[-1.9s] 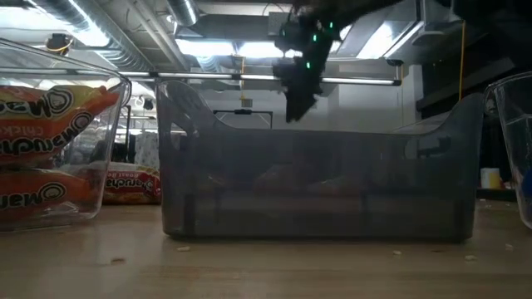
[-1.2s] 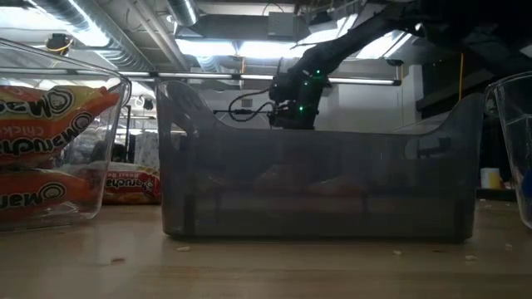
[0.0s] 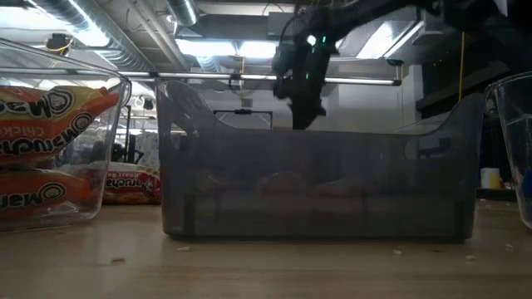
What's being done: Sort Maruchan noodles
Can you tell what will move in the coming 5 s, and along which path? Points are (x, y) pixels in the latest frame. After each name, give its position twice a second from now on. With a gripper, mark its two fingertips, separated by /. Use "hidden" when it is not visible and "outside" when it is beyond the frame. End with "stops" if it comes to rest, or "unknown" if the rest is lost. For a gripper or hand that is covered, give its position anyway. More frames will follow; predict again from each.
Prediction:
gray translucent plastic bin: (321, 173) (321, 173) (321, 173) (322, 173) (326, 174) (335, 174) (344, 174) (349, 174) (350, 174) (353, 175) (362, 176)
dark red and yellow ramen packet: (306, 164) (304, 90) (312, 42) (352, 99) (367, 138) (375, 156) (383, 174) (388, 184) (391, 187) (394, 188) (401, 190)
robot's right gripper: (295, 132)/(295, 132) (294, 46)/(294, 46) (313, 18)/(313, 18) (331, 60)/(331, 60) (344, 105)/(344, 105) (358, 115)/(358, 126) (335, 88)/(331, 101) (348, 140)/(348, 141) (339, 143)/(339, 143) (333, 129)/(333, 129) (349, 149)/(349, 149)

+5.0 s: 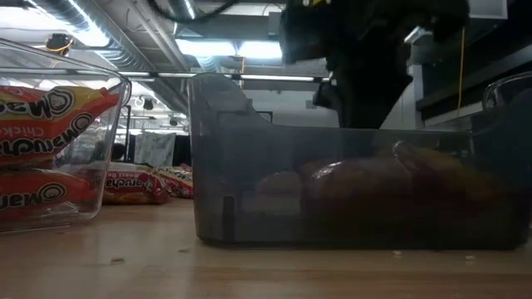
dark red and yellow ramen packet: (193, 183) (193, 183) (193, 183) (193, 183) (196, 184) (199, 185) (199, 186) (199, 186) (213, 166) (233, 111) (264, 2)
dark red and white ramen packet: (121, 184) (121, 184) (121, 184) (121, 184) (111, 184) (100, 184) stops
robot's right gripper: (349, 149)/(349, 149) (247, 52)/(246, 55) (199, 124)/(215, 128) (195, 164)/(215, 171) (197, 156)/(216, 170) (204, 147)/(216, 153) (199, 174)/(209, 185) (206, 182)/(208, 184) (213, 161)/(214, 161) (228, 89)/(228, 89) outside

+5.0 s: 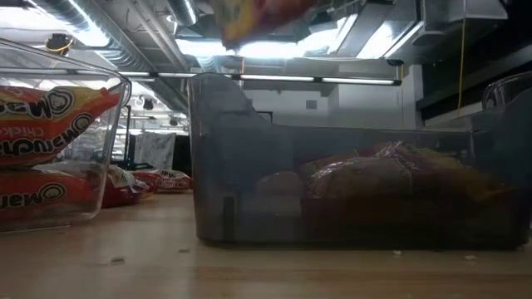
dark red and yellow ramen packet: (264, 2) (266, 0) hidden (328, 15) (319, 54) (315, 82) (328, 75) (336, 82) (345, 79) (352, 110) (325, 117)
robot's right gripper: outside outside outside outside outside (273, 12)/(273, 12) (299, 3)/(299, 3) (299, 12)/(299, 12) outside (297, 2)/(297, 2) (284, 7)/(284, 7)

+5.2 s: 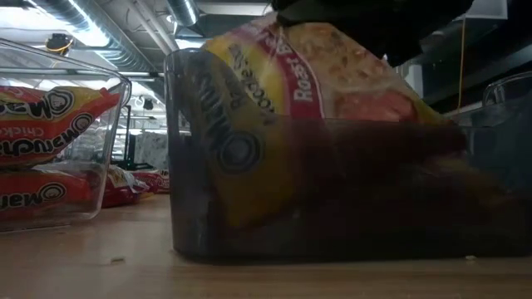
dark red and yellow ramen packet: (402, 193) (404, 195) (391, 193) stops
dark red and yellow ramen packet: (314, 120) (328, 162) (332, 166) stops
dark red and white ramen packet: (100, 184) (100, 184) (100, 184) (100, 184) (100, 184) (100, 184) (100, 184) (100, 184) (103, 185) (147, 185) (192, 185)
robot's right gripper: (275, 12)/(275, 12) (308, 88)/(302, 104) (317, 118)/(305, 137) (331, 117)/(320, 127) (355, 114)/(338, 119) (349, 131)/(337, 133) (268, 58)/(266, 64) (144, 90)/(153, 99) (108, 146)/(119, 150) (154, 179)/(166, 176) (233, 145)/(237, 149)

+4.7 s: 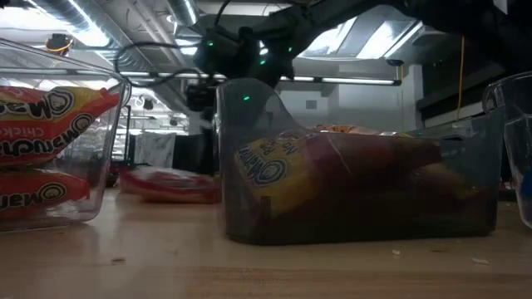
gray translucent plastic bin: (356, 174) (345, 165) (303, 129) (299, 141) (328, 169) stops
dark red and yellow ramen packet: (391, 191) (379, 182) (331, 148) (324, 159) (353, 184) stops
dark red and yellow ramen packet: (334, 169) (328, 162) (300, 137) (283, 158) (311, 173) stops
dark red and white ramen packet: (175, 185) (198, 184) (200, 184) (213, 184) (213, 184) (213, 184) (213, 184) (219, 183) (204, 162) (167, 185) (167, 185)
robot's left gripper: outside (111, 2)/outside (107, 15)/(106, 10) (107, 15)/(106, 11) (107, 15)/(106, 11) (105, 16)/(104, 11) (106, 16)/(104, 11) (106, 16)/(105, 11) (106, 16)/(104, 11) (108, 15)/(106, 10) (111, 13)/(109, 8)
robot's right gripper: (201, 173)/(209, 172) (205, 141)/(206, 142) (188, 185)/(192, 170) (191, 167)/(197, 154) (183, 120)/(190, 116) (165, 162)/(176, 150) (174, 193)/(186, 175) (191, 181)/(194, 176) (184, 132)/(184, 132) (206, 66)/(206, 66) (197, 142)/(209, 142)

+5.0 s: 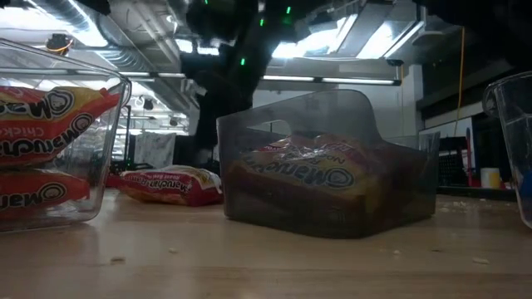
dark red and white ramen packet: (167, 185) (163, 187) (176, 180) (232, 145) (302, 96) (340, 55) (362, 23) hidden hidden hidden (343, 43)
robot's left gripper: (111, 13)/(109, 8) (110, 13)/(109, 9) (108, 15)/(106, 10) (108, 15)/(106, 10) (114, 11)/(112, 7) (116, 9)/(115, 4) (117, 5)/outside (122, 1)/outside outside stops
robot's right gripper: (197, 142)/(209, 142) (191, 178)/(207, 188) (197, 183)/(204, 188) (221, 129)/(221, 130) (325, 74)/(326, 74) (350, 61)/(351, 61) outside outside outside (355, 1)/outside (351, 51)/(350, 47)

